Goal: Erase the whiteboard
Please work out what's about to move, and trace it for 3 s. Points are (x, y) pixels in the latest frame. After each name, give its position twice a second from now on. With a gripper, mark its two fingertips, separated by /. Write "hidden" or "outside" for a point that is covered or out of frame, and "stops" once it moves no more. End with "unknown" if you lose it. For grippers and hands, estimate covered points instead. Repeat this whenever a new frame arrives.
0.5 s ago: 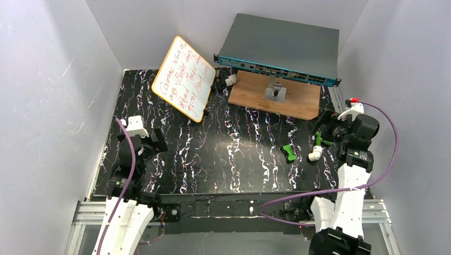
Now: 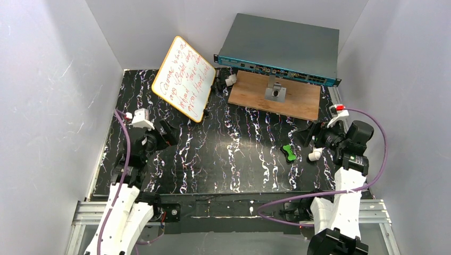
robot's left gripper: (159, 134)/(178, 129) (167, 130)/(178, 120) (173, 116)/(180, 111) (173, 118)/(180, 114) (179, 115)/(185, 112) (187, 109)/(190, 108) (185, 103)/(188, 102)
robot's right gripper: (294, 132)/(310, 130) (288, 141)/(300, 133) stops

